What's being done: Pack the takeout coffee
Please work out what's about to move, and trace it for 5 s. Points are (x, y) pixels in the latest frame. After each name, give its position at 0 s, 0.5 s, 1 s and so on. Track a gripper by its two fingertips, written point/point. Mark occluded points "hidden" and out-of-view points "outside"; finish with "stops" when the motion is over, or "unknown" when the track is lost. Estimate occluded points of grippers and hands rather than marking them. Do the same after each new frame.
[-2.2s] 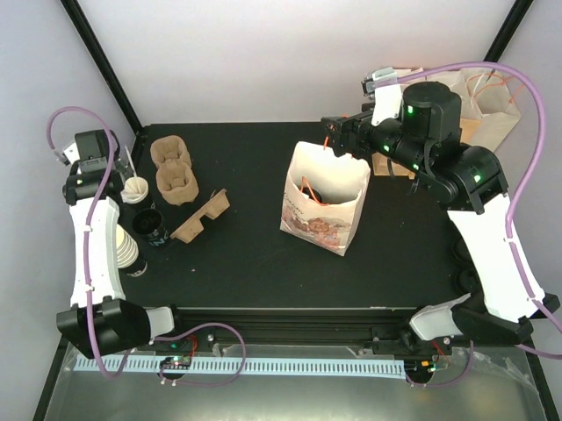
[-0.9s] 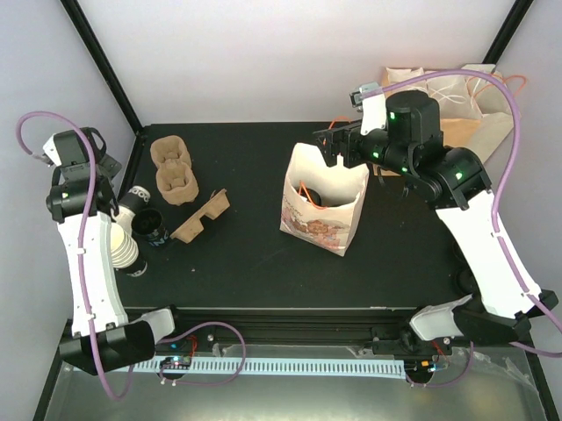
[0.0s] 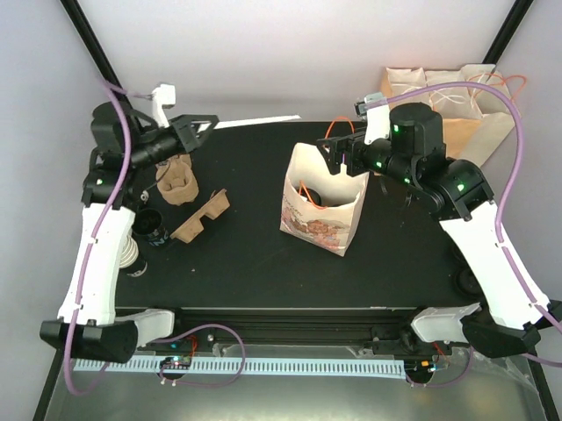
white wrapped straw: (249, 123) (287, 159) hidden hidden hidden hidden hidden hidden hidden hidden hidden
left gripper: (218, 119)/(214, 127) (268, 132)/(265, 140) (188, 128)/(189, 142) (149, 154)/(153, 164) (114, 179)/(119, 185) (141, 165)/(149, 175) (146, 151)/(157, 165) (128, 192)/(143, 209) (118, 215)/(130, 230) (104, 221)/(114, 237) (108, 221)/(118, 244)
right gripper: (317, 141)/(334, 173) (327, 137)/(340, 170) (324, 132)/(337, 165) (314, 132)/(326, 162) (304, 133)/(316, 160) (297, 133)/(308, 160) (268, 146)/(282, 169) (217, 184)/(234, 201) (232, 197)/(254, 222) (255, 208)/(277, 236) (250, 212)/(275, 240)

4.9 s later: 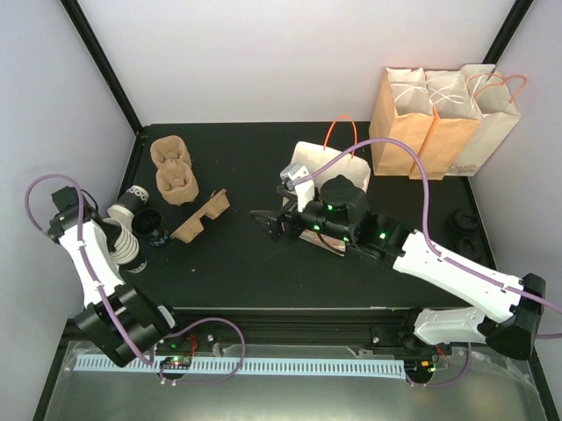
stack of paper cups: (123, 246) (128, 246) (141, 255) (160, 248) (164, 246) stops
left gripper: (107, 219)/(118, 240) (115, 228)/(121, 257) (126, 235)/(127, 268) (152, 238)/(136, 277) (140, 209)/(140, 232) (128, 196)/(139, 210) (126, 202)/(135, 217) (125, 204)/(134, 219) (122, 191)/(137, 207) (121, 186)/(140, 202) (123, 188)/(143, 202)
right gripper: (250, 212)/(275, 239) (249, 212)/(275, 240) (249, 212)/(276, 241) (249, 212)/(276, 241) (251, 210)/(277, 240) (257, 213)/(283, 241) (265, 218)/(293, 246) (284, 223)/(311, 248) (285, 225)/(311, 251) (283, 226)/(309, 252) (279, 225)/(306, 252)

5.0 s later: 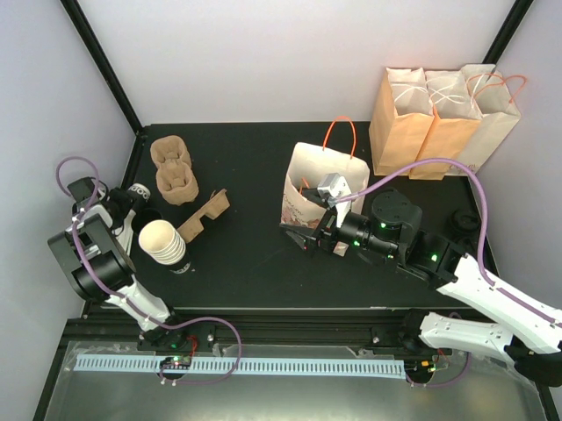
white wrapped straw: (124, 235) (124, 235) (124, 233) (124, 229) (122, 218) hidden hidden hidden hidden hidden (119, 225)
black paper cup holding straws: (132, 201) (132, 200) (131, 198) (127, 196) (128, 195) (131, 196) (135, 197) (141, 199) (145, 199) (144, 194) (143, 189)
bundle of white wrapped straws: (123, 233) (123, 232) (123, 230) (122, 226) (118, 214) (114, 213) (115, 206) (118, 196) (121, 187) (121, 179) (121, 172)
left gripper: (123, 188)/(143, 202) (123, 187)/(143, 200) (121, 183)/(140, 197) (119, 179)/(135, 196) (126, 170)/(139, 190) (129, 177)/(147, 191) (133, 178)/(153, 188) (139, 178)/(159, 184) (143, 176)/(164, 178) (144, 171)/(164, 171) (144, 165)/(164, 164)

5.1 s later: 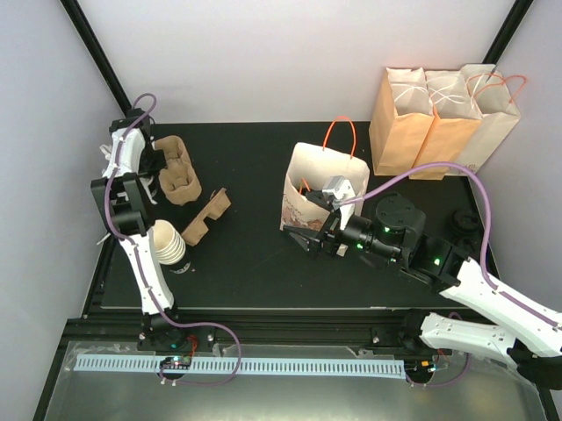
white wrapped straw: (119, 225) (118, 230) (118, 236) (121, 238) (121, 238) (122, 237) (124, 235) (126, 232) stops
white wrapped straw: (140, 182) (157, 199) (162, 202) stops
left gripper: (144, 164)/(164, 162) (145, 170)/(166, 168) (147, 173)/(168, 173) (146, 163)/(167, 161) (146, 165)/(166, 163) (144, 164)/(164, 163) (132, 158)/(149, 165) (121, 152)/(135, 166) (112, 184)/(121, 198) (107, 230)/(113, 241) (107, 244)/(115, 256)
right gripper: (283, 227)/(310, 253) (280, 226)/(307, 253) (280, 226)/(307, 252) (278, 225)/(303, 252) (276, 225)/(301, 253) (276, 225)/(301, 253) (276, 225)/(302, 252) (276, 225)/(302, 252) (283, 228)/(310, 255) (291, 233)/(319, 260) (290, 234)/(319, 262)

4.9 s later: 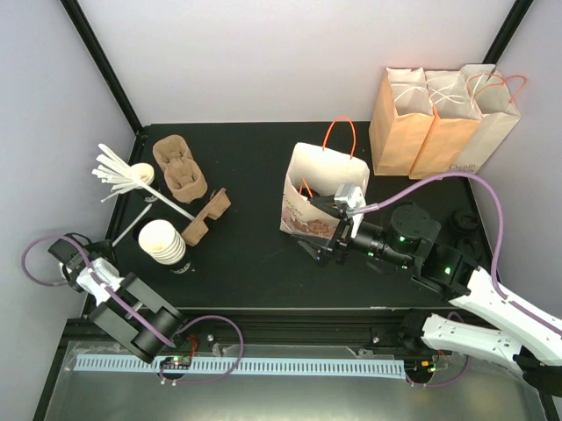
white wrapped straw: (126, 231) (126, 231) (126, 231) (131, 228) (119, 208) (174, 181) (230, 153) (283, 130) hidden hidden hidden
left gripper: (107, 244)/(115, 256) (107, 243)/(115, 252) (107, 243)/(113, 249) (110, 243)/(114, 247) (94, 217)/(98, 222) (151, 175)/(153, 181) (209, 132)/(209, 139) (264, 98)/(263, 105) (312, 135)/(299, 163) (281, 165)/(271, 185) (249, 217)/(237, 242)
right gripper: (291, 234)/(320, 262) (286, 233)/(313, 260) (283, 232)/(311, 259) (284, 232)/(312, 259) (284, 232)/(313, 259) (307, 205)/(330, 236) (329, 177)/(348, 213) (347, 154)/(361, 195) (337, 143)/(347, 173) (332, 168)/(345, 193) (363, 196)/(369, 228)

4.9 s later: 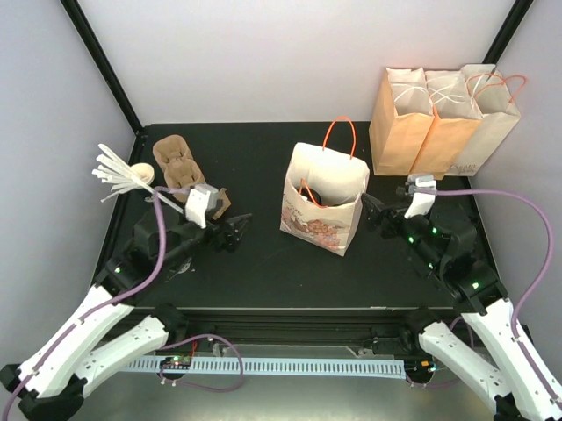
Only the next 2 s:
left gripper: (252, 215)/(239, 240) (232, 227)/(224, 252) (231, 208)/(229, 227) (229, 197)/(230, 214) (227, 193)/(228, 211)
right gripper: (363, 195)/(370, 227) (363, 203)/(367, 233) (373, 206)/(370, 234) (382, 201)/(377, 227) (387, 196)/(382, 220)

